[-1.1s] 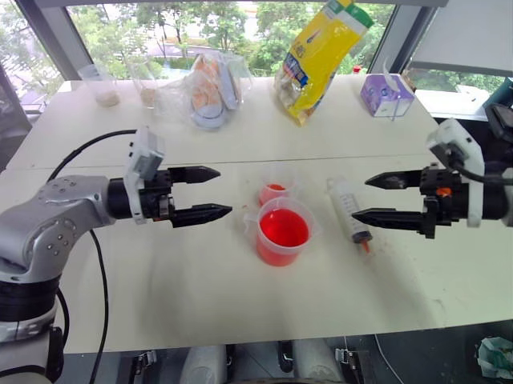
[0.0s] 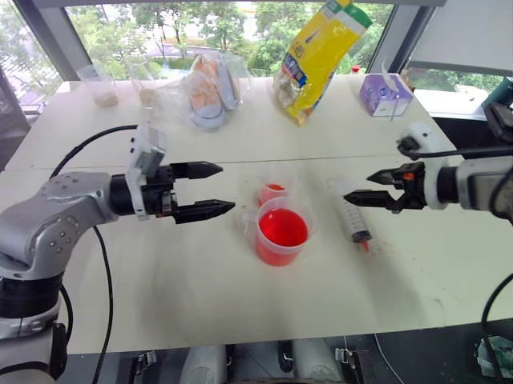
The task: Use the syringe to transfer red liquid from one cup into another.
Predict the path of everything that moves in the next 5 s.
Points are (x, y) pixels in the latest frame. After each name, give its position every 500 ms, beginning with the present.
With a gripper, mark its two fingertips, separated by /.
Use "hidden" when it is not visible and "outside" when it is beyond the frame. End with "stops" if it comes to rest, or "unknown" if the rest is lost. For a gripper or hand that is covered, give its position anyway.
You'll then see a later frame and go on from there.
large clear plastic syringe: (350, 213) (350, 213) (361, 210) (338, 175) (309, 139) (291, 189) (289, 196) (292, 193) (291, 192) (291, 190) (290, 187)
left gripper: (236, 204)/(224, 169) (240, 203)/(226, 168) (240, 203)/(227, 167) (250, 178)/(239, 142) (264, 151)/(255, 115) (281, 154)/(275, 116) (288, 163)/(288, 135) (295, 156)/(298, 148) (297, 151)/(300, 147) (297, 147)/(300, 143) (297, 143)/(300, 139)
right gripper: (343, 197)/(366, 179) (330, 209)/(354, 194) (336, 204)/(350, 194) (313, 172)/(337, 162) (285, 139)/(320, 127) (270, 190)/(297, 173) (269, 196)/(295, 179) (273, 192)/(298, 176) stops

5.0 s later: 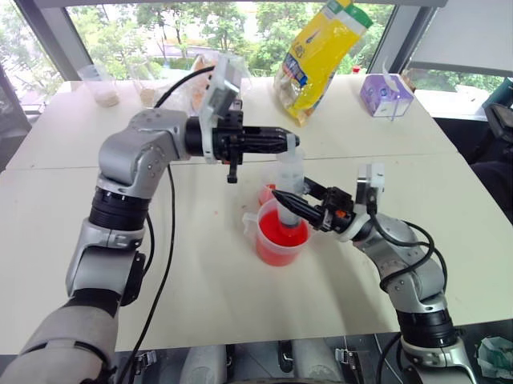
large clear plastic syringe: (290, 187) (281, 188) (297, 155) (302, 95) (284, 125) (283, 133) (283, 134) (282, 135) (282, 133) (290, 111) (339, 136)
left gripper: (297, 143)/(300, 139) (289, 146)/(281, 112) (242, 165)/(235, 129) (249, 143)/(237, 107) (282, 125)/(267, 88) (300, 111)/(287, 85) (297, 98)/(291, 92) (291, 105)/(286, 99) (292, 116)/(283, 97) (258, 122)/(243, 91) (239, 158)/(222, 127)
right gripper: (272, 191)/(297, 177) (264, 194)/(289, 178) (277, 161)/(306, 149) (283, 92)/(314, 83) (267, 126)/(292, 116) (267, 135)/(290, 124) (266, 137)/(291, 126) (264, 135)/(290, 124) (266, 132)/(290, 121) (274, 106)/(300, 97) (320, 126)/(341, 122)

